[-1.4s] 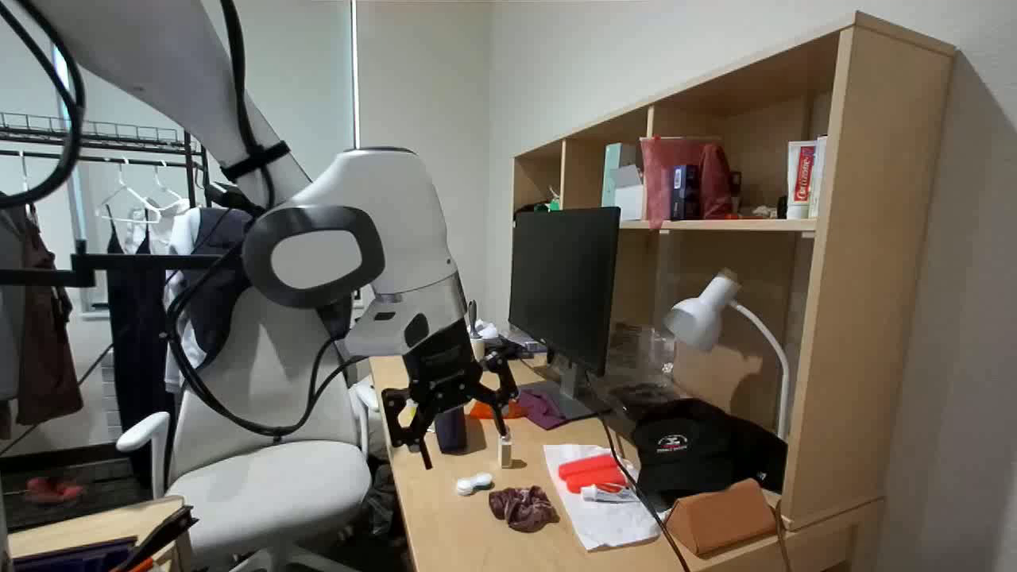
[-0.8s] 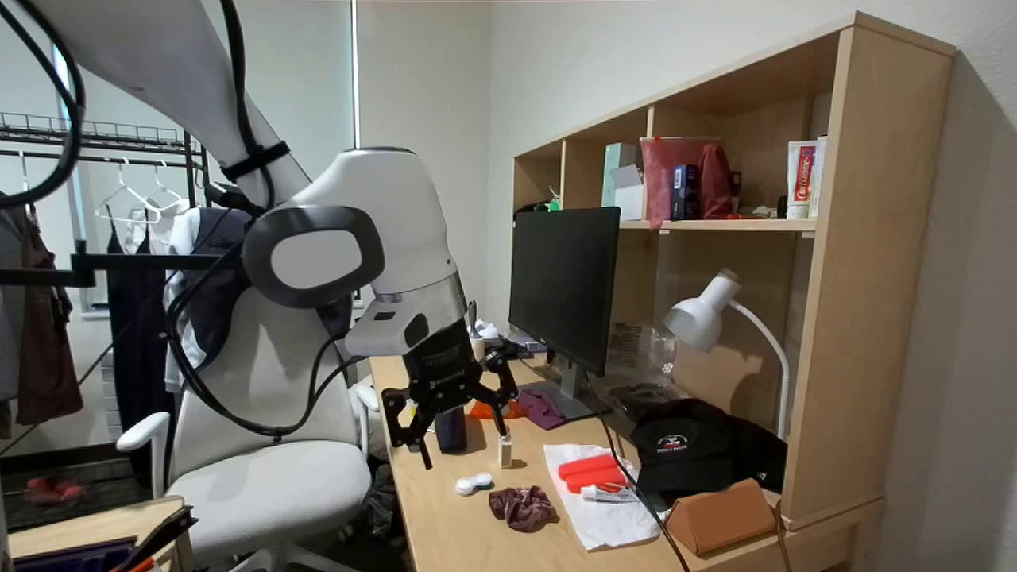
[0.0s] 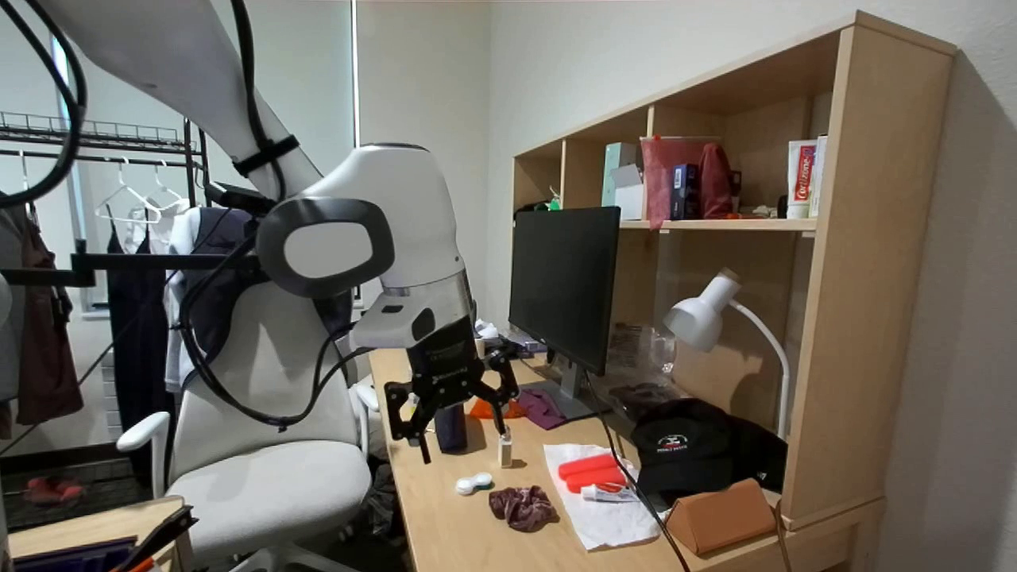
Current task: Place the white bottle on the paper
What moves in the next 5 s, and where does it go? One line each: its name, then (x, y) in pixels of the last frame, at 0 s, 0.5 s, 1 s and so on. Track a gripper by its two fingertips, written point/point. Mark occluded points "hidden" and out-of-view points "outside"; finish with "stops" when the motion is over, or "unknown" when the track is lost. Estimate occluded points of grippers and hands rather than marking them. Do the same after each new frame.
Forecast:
gripper: (431, 459)/(498, 433) (498, 417)/(552, 397) (548, 409)/(592, 396) (554, 412)/(597, 399) (533, 408)/(574, 397) (494, 405)/(533, 397) (478, 421)/(515, 413) (484, 435)/(521, 424) (501, 440)/(525, 432) (515, 437)/(523, 434) (522, 442)/(535, 438)

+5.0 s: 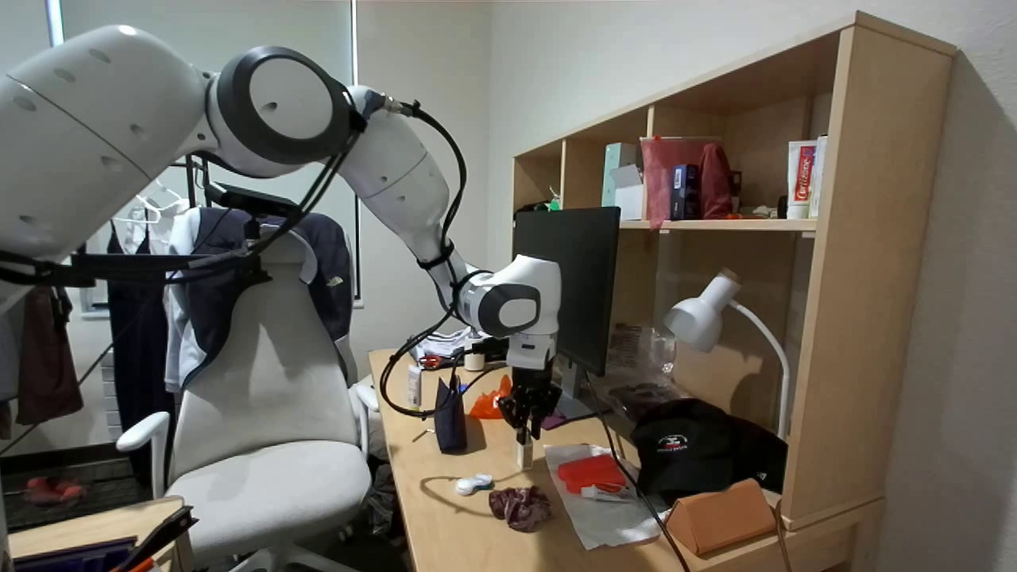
small white bottle: (524, 450) (524, 450) (524, 450) (524, 450) (534, 449) (558, 446) (588, 455) (609, 480) (605, 504) stops
gripper: (522, 442)/(535, 438) (511, 440)/(541, 431) (509, 435)/(545, 423) (514, 437)/(537, 429) (524, 439)/(532, 436) (544, 435)/(552, 433) (583, 440)/(592, 438) (610, 469)/(621, 467) (601, 487)/(613, 486) (596, 492)/(615, 490) (584, 467)/(627, 461)

